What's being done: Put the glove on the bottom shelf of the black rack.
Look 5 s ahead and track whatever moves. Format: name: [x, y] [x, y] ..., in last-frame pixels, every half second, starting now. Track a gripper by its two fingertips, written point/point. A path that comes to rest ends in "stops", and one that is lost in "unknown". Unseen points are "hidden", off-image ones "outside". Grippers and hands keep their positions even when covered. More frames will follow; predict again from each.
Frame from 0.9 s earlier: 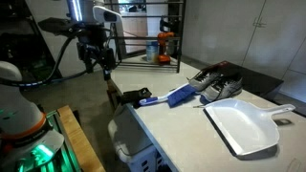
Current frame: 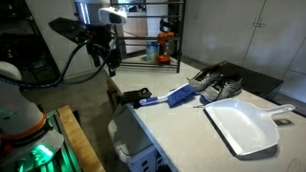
black glove: [135, 97] [135, 97] [135, 97] [135, 97] [135, 97] [135, 97] [135, 97] [135, 97] [136, 97] [136, 94] [137, 86]
gripper: [113, 78]/[98, 69] [127, 87]/[117, 75] [141, 99]/[134, 87] [147, 102]/[141, 90] [149, 94]/[145, 82] [151, 92]/[145, 82] [152, 93]/[143, 83] [152, 96]/[142, 87] [151, 97]/[145, 92] [148, 94]/[148, 94] [147, 83]/[146, 82]

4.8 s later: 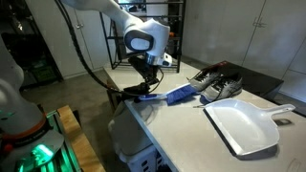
black glove: [135, 91] [140, 80] [145, 69] [149, 65] [151, 60] [154, 61] [158, 62] [160, 64] stops
gripper: [147, 89]/[146, 88] [149, 76]/[148, 75] [155, 66]/[155, 65] [159, 63]/[159, 62] [162, 58]/[162, 57] [164, 62]/[164, 61] [167, 62]/[167, 61] [169, 67]/[169, 66] [168, 68]/[170, 62] [167, 67]/[170, 56] [163, 69]/[165, 57]

